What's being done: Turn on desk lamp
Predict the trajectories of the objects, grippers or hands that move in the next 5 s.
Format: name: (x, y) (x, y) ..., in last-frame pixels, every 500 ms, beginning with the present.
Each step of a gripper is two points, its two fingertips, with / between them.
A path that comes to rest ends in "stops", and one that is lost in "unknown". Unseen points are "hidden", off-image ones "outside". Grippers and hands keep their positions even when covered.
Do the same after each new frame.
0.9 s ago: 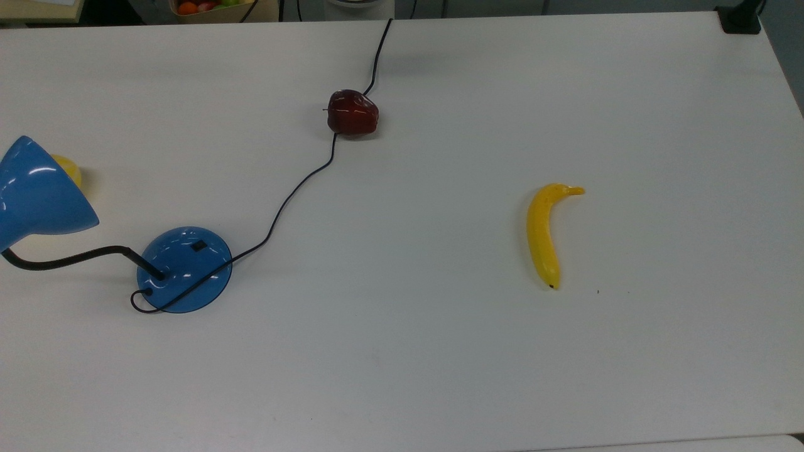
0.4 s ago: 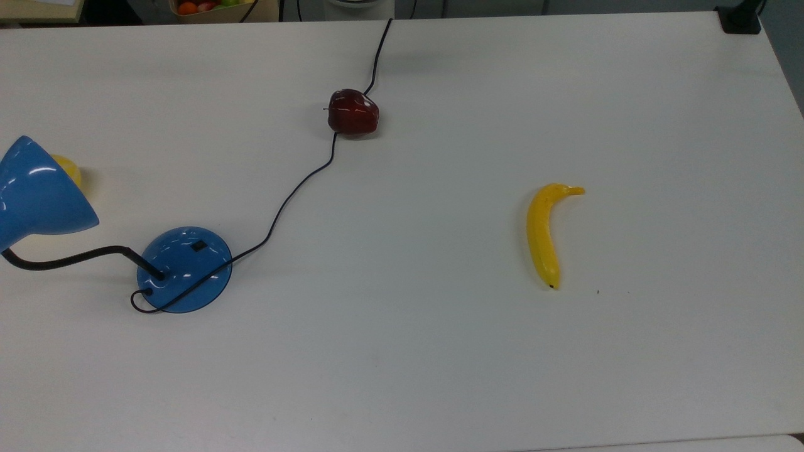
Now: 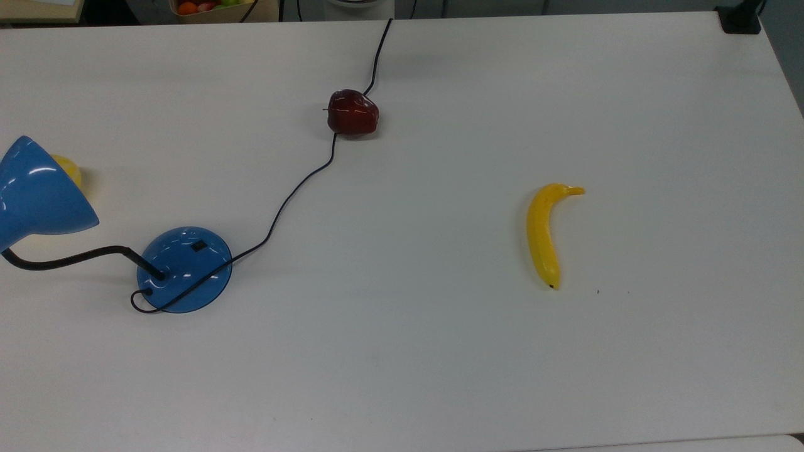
gripper: outside (263, 68)/(264, 68) (213, 136)/(213, 136) (182, 192)/(182, 193) (166, 205)/(167, 205) (172, 219)/(173, 219) (186, 230)/(186, 230) (199, 238)/(199, 238) (197, 245)/(198, 245) stops

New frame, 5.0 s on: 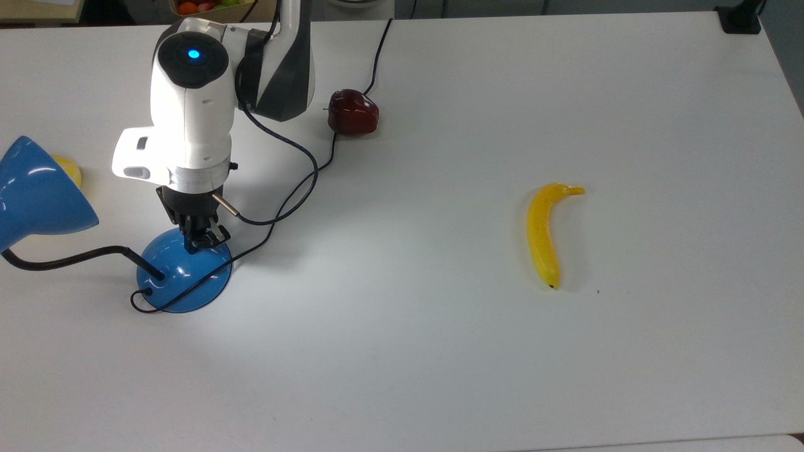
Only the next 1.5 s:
gripper: (194, 248)/(194, 249) (192, 249)/(193, 249) (182, 243)/(182, 243) (250, 174)/(250, 174)

